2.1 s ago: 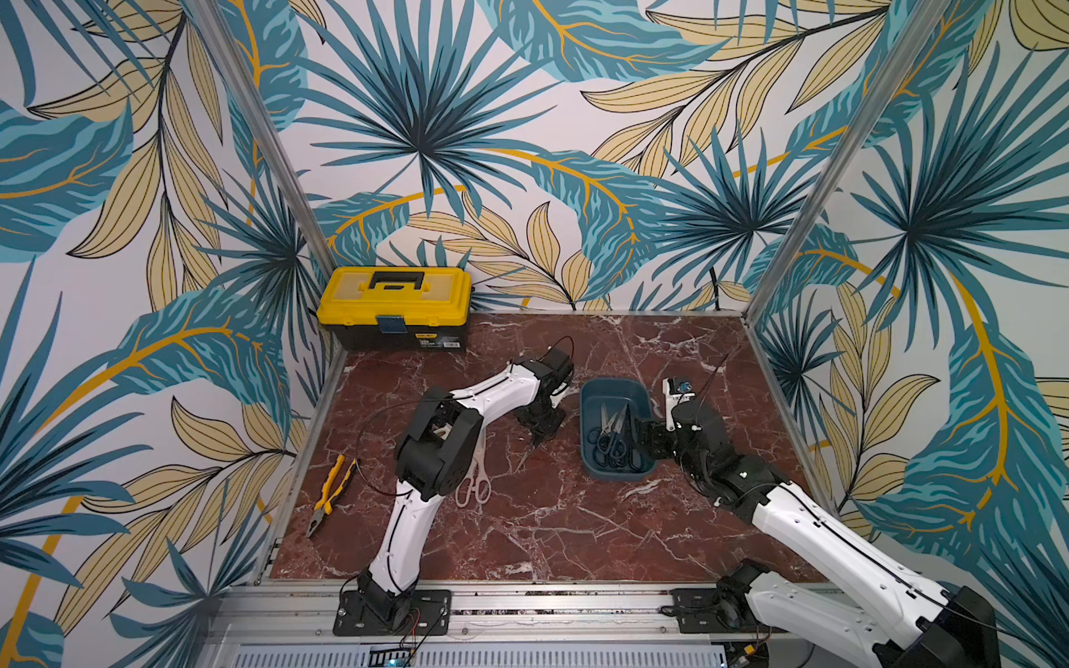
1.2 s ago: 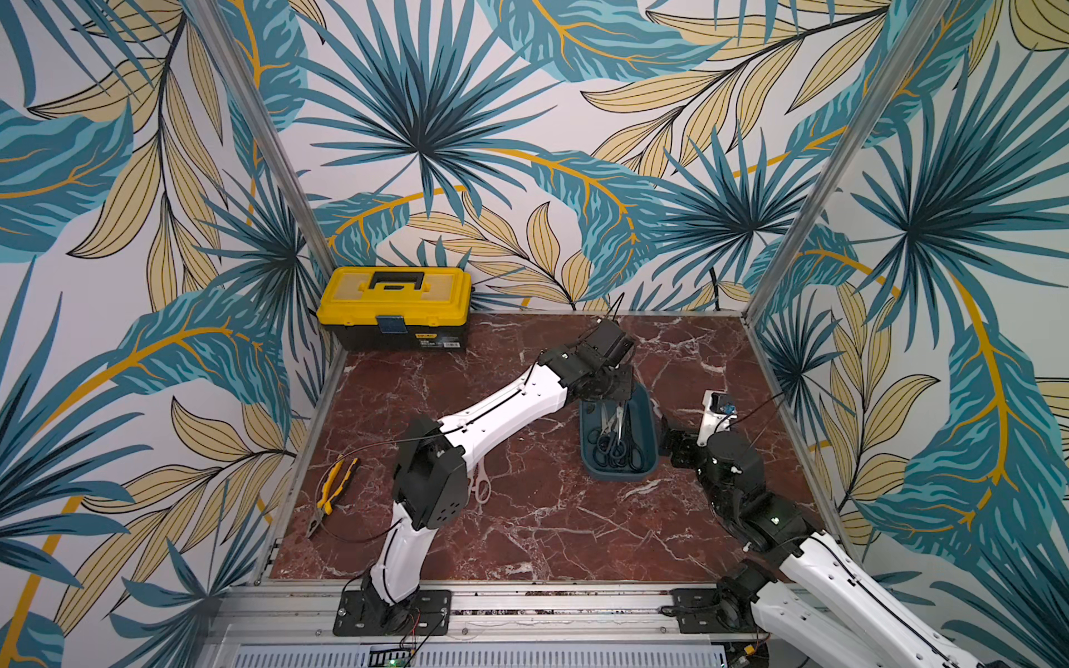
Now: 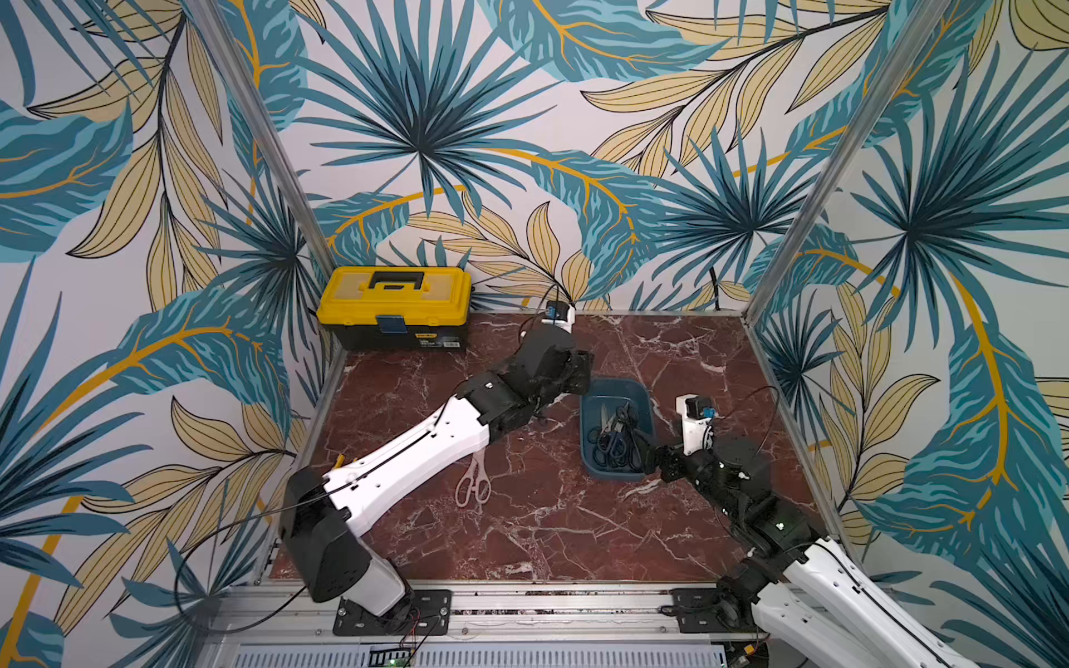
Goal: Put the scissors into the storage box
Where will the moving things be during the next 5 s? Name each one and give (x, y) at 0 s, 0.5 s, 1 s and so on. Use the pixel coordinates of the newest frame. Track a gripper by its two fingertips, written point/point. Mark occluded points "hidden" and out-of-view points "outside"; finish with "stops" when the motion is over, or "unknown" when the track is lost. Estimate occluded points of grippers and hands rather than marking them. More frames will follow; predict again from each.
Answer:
pink scissors: (474, 473) (474, 473) (474, 473) (474, 473) (474, 473) (474, 473) (482, 462) (533, 442) (604, 432) (625, 432) (633, 434)
left gripper: (568, 391)/(586, 392) (466, 478)/(496, 478) (466, 498)/(493, 498) (466, 494)/(489, 494) (468, 490)/(485, 491) (471, 491)/(481, 491) (478, 479)/(488, 480) (530, 454)/(540, 456) (602, 442)/(612, 443) (613, 439)/(628, 442) (565, 427)/(587, 429)
right gripper: (636, 436)/(645, 469) (576, 473)/(600, 501) (553, 484)/(581, 511) (553, 481)/(581, 509) (556, 479)/(583, 508) (557, 477)/(583, 507) (564, 466)/(584, 498) (591, 442)/(602, 477) (634, 438)/(637, 470) (651, 454)/(651, 480) (622, 450)/(629, 480)

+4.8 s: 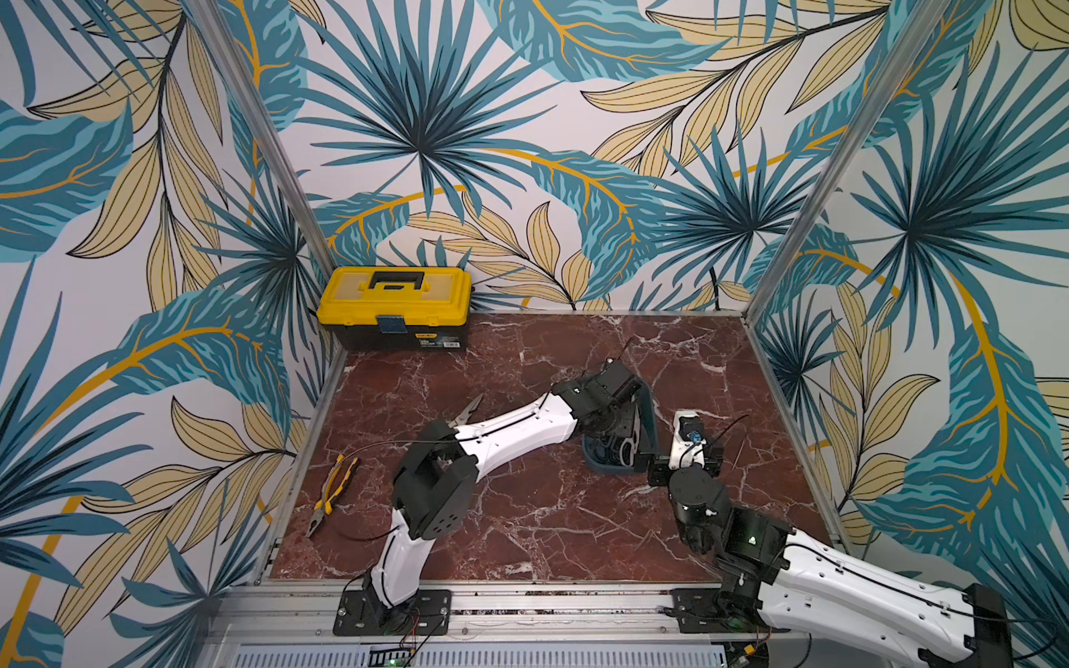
cream-handled scissors: (453, 429) hidden (453, 429) (453, 429) (453, 429) (453, 426) (453, 424) (479, 416) (545, 405) (583, 418) (613, 429)
left gripper: (610, 436)/(630, 439) (515, 417)/(538, 417) (451, 438)/(481, 438) (426, 440)/(460, 440) (425, 440)/(457, 440) (435, 443)/(454, 443) (437, 443)/(453, 443) (465, 434)/(480, 435) (535, 421)/(550, 423) (572, 431)/(587, 433) (583, 430)/(603, 431)
right gripper: (650, 456)/(651, 481) (591, 443)/(603, 479) (545, 466)/(572, 498) (540, 469)/(569, 501) (547, 464)/(574, 498) (549, 462)/(575, 497) (552, 458)/(577, 495) (569, 444)/(587, 481) (605, 419)/(611, 457) (622, 427)/(625, 460) (645, 425)/(643, 457)

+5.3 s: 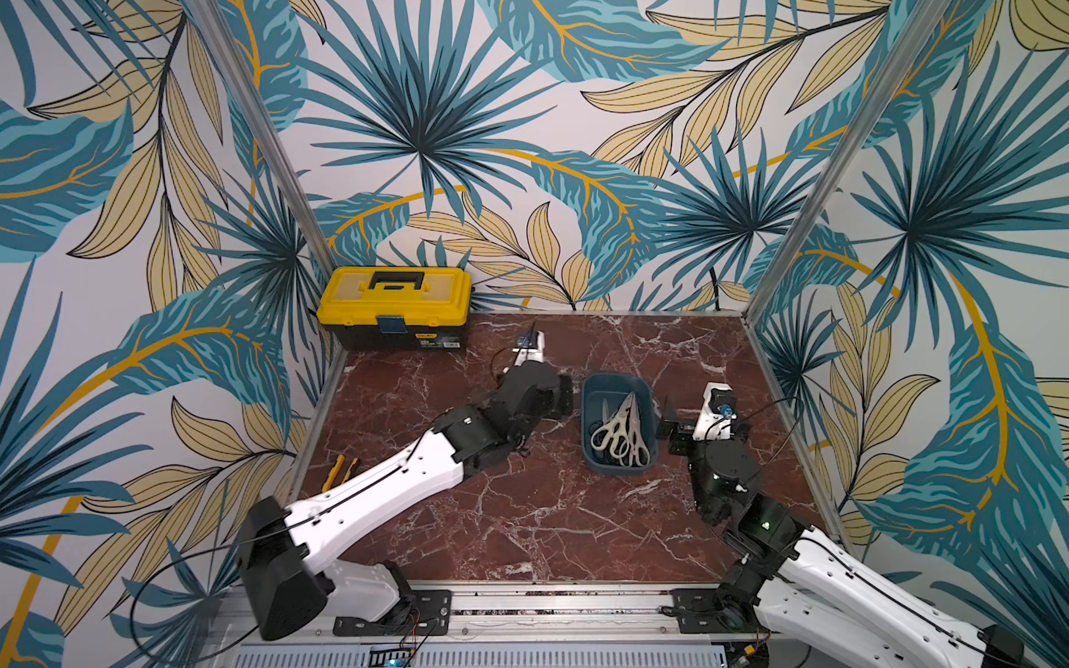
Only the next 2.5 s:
left gripper: (534, 404)/(568, 406) (396, 442)/(472, 436) (360, 468)/(433, 458) (374, 443)/(443, 442) (381, 427)/(447, 428) (393, 423)/(454, 426)
right gripper: (666, 406)/(661, 441) (671, 426)/(746, 432) (671, 423)/(741, 429) (668, 417)/(735, 423) stops

